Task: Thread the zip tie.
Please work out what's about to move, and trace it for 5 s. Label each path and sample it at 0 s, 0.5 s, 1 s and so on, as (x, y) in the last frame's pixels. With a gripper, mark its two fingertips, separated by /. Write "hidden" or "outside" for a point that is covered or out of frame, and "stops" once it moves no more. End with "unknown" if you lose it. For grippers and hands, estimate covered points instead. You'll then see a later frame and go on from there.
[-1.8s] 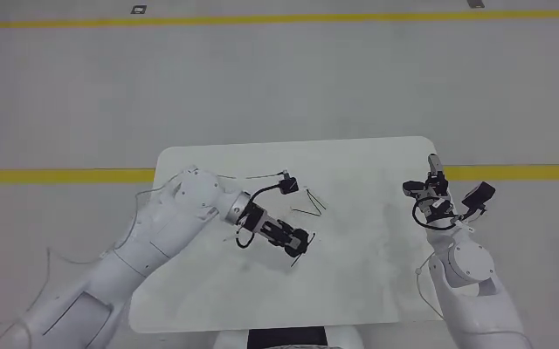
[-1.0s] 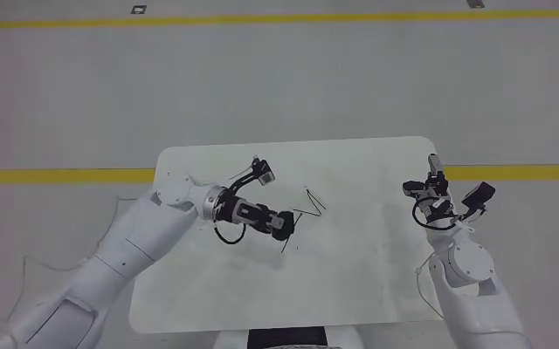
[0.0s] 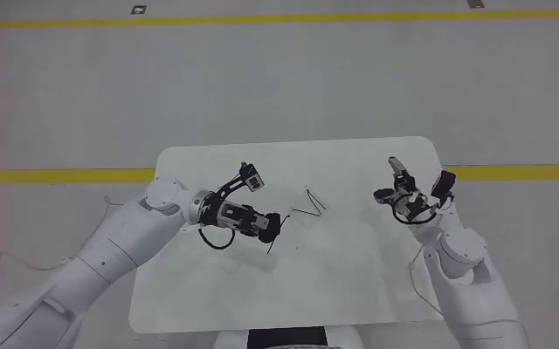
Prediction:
black zip tie: (277, 234) (276, 236) (276, 239) (276, 240) (278, 238) (278, 235) (278, 233) (278, 230) (274, 227) (270, 224) (267, 222)
robot's left gripper: (281, 229)/(281, 229) (281, 229)/(281, 229) (280, 234)/(280, 233) (280, 236)/(280, 236) (282, 236)/(282, 236) (281, 233)/(281, 233) (282, 229)/(282, 229) (281, 225)/(281, 225) (272, 214)/(271, 214) stops
robot's right gripper: (394, 155)/(379, 191) (351, 169)/(349, 205) (352, 166)/(339, 207) (340, 170)/(329, 211) (336, 173)/(321, 214) (331, 175)/(317, 215) (325, 178)/(306, 221) (324, 178)/(305, 222) (323, 175)/(303, 224) (320, 173)/(297, 224) (308, 171)/(285, 225)

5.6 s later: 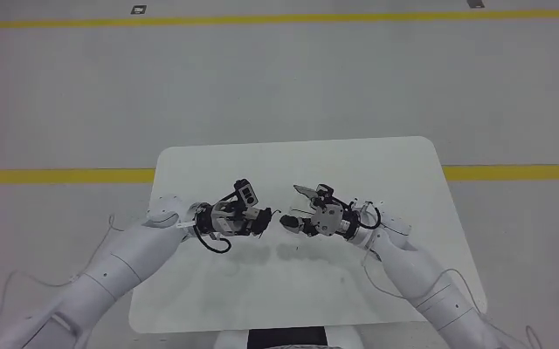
black zip tie: (267, 222) (267, 222) (267, 222) (267, 222) (268, 221) (273, 214) (284, 197) (292, 185) (288, 187) (284, 190) (279, 193)
robot's left gripper: (272, 218)/(272, 217) (272, 218)/(272, 217) (272, 218)/(272, 217) (272, 218)/(272, 217) (272, 218)/(272, 217) (277, 231)/(265, 203) (274, 238)/(251, 191) (272, 213)/(256, 180) (273, 211)/(261, 183) (277, 210)/(266, 184) (279, 208)/(268, 182)
robot's right gripper: (299, 182)/(281, 225) (286, 199)/(281, 212) (283, 199)/(277, 216) (279, 202)/(275, 214) (278, 209)/(278, 209) (282, 203)/(282, 204) (296, 186)/(295, 186) (308, 174)/(307, 174) (299, 179)/(299, 180) (294, 183)/(294, 184) (288, 188)/(288, 189)

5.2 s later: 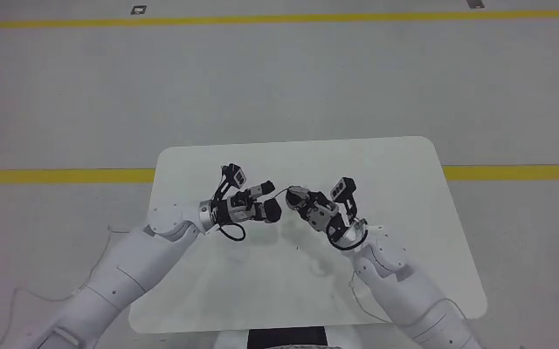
black zip tie: (277, 195) (277, 195) (274, 197) (274, 198) (273, 200) (273, 201) (274, 202) (273, 202) (270, 202) (261, 199) (251, 195)
robot's left gripper: (281, 210)/(271, 184) (282, 208)/(275, 186) (282, 201)/(278, 187) (281, 199)/(278, 188) (281, 197)/(279, 190) (281, 196)/(280, 193) (281, 199)/(281, 196) (282, 201)/(282, 199) (280, 199)/(280, 198) (280, 196)/(280, 196) (266, 188)/(266, 188)
robot's right gripper: (289, 186)/(289, 187) (289, 185)/(289, 186) (286, 189)/(286, 189) (286, 194)/(286, 194) (286, 196)/(286, 196) (282, 199)/(282, 199) (284, 198)/(284, 198) (282, 198)/(282, 198) (283, 197)/(283, 199) (310, 179)/(303, 205) (313, 177)/(309, 203)

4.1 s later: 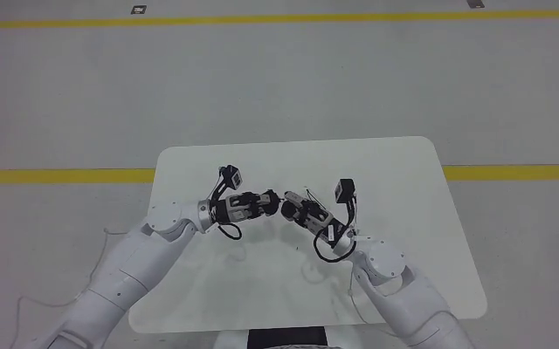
black zip tie: (270, 202) (259, 198) (249, 195) (241, 192) stops
robot's left gripper: (280, 198)/(280, 198) (281, 196)/(281, 196) (261, 188)/(261, 188) (250, 188)/(249, 188) (253, 192)/(253, 192) stops
robot's right gripper: (286, 192)/(284, 201) (311, 179)/(304, 206) (313, 178)/(316, 200) (284, 194)/(311, 199) (289, 200)/(326, 195) (292, 208)/(331, 195) (286, 221)/(319, 196) (295, 223)/(325, 193) (297, 229)/(321, 192) (296, 232)/(317, 194) (299, 227)/(319, 188)

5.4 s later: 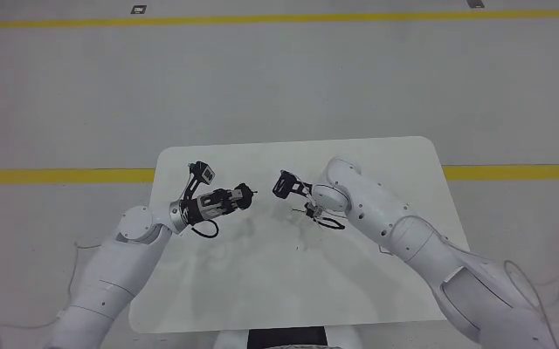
black zip tie: (307, 212) (307, 212) (307, 212) (306, 212) (305, 209) (305, 201) (293, 196) (290, 195) (286, 187) (286, 180) (290, 179)
robot's right gripper: (308, 214)/(316, 199) (307, 217)/(314, 204) (305, 217)/(311, 206) (307, 214)/(309, 211) (307, 208)/(307, 207) (312, 202)/(312, 202) (295, 198)/(296, 198) (292, 196)/(293, 196) (283, 182)/(283, 182) (288, 179)/(288, 179) (288, 179)/(288, 179)

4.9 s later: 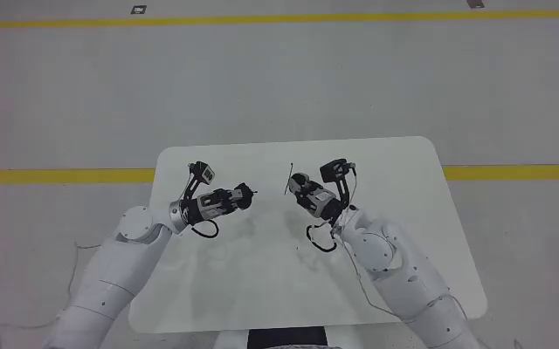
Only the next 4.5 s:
black zip tie: (289, 179) (293, 179) (283, 180) (278, 180) (274, 180) (272, 179) (270, 179) stops
robot's right gripper: (288, 179)/(288, 179) (291, 179)/(291, 179) (281, 181)/(282, 181) (279, 177)/(279, 177) (273, 180)/(274, 180) (270, 178)/(270, 178) stops

